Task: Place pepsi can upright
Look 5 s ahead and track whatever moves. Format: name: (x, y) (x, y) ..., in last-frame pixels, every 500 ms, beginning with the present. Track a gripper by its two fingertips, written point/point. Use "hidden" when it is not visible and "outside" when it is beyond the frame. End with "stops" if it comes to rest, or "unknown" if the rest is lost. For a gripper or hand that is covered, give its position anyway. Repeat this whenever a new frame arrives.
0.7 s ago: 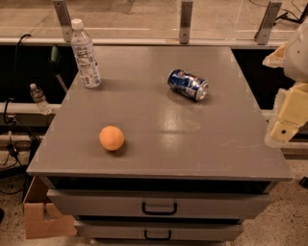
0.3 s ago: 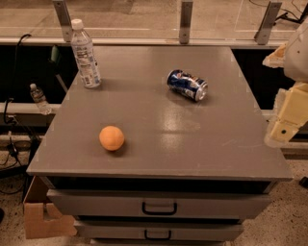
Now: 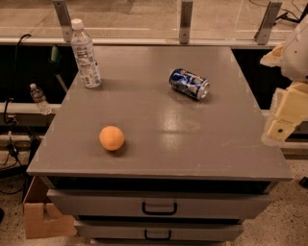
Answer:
blue pepsi can: (189, 84) (189, 85) (189, 84) (190, 84) (189, 85) (188, 85) (188, 85) (191, 79) (200, 64) (202, 60) (199, 59)
robot gripper: (269, 142)/(261, 61) (232, 125)/(232, 56) (202, 112)/(210, 52) (180, 103)/(194, 50) (171, 102)/(187, 55) (168, 102)/(184, 62) (171, 97)/(182, 68) (175, 87)/(183, 66) (181, 71)/(189, 51) (185, 63)/(191, 43) (184, 59)/(188, 39)

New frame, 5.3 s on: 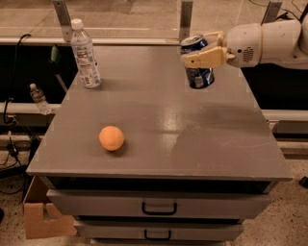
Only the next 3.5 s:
blue pepsi can: (197, 62) (193, 70) (189, 79) (185, 89) (183, 96) (182, 99) stops
robot gripper: (183, 61)/(187, 39) (180, 68)/(185, 47) (178, 78)/(184, 56) (175, 91)/(181, 67) (174, 98)/(178, 73) (178, 107)/(177, 75) (190, 122)/(180, 70) (213, 115)/(207, 58)

